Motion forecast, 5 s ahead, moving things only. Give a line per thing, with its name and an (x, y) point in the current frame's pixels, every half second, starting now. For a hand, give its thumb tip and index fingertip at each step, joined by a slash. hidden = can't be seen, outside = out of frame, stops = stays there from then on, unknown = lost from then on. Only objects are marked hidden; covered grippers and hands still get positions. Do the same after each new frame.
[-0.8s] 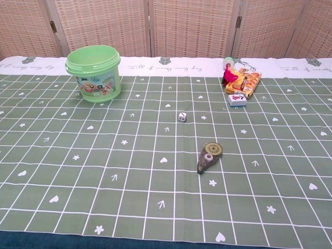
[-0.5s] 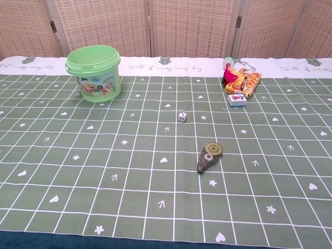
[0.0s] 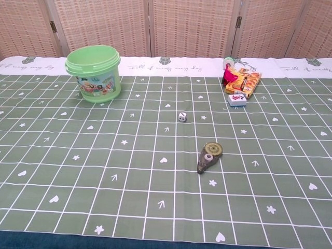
small white die: (183, 117) (183, 117) (183, 117) (183, 117) (183, 117) (184, 118) (186, 118) (206, 107) (247, 92) (221, 100) (169, 101)
five-fingered robot hand: outside (303, 88)/(278, 39) (236, 99)/(218, 68) (199, 112)/(187, 93) (189, 120)/(181, 107) (187, 123)/(182, 113) (187, 123)/(184, 114) (205, 112)/(203, 103) (246, 97)/(243, 87) (261, 63)/(259, 35) (294, 46)/(284, 0)

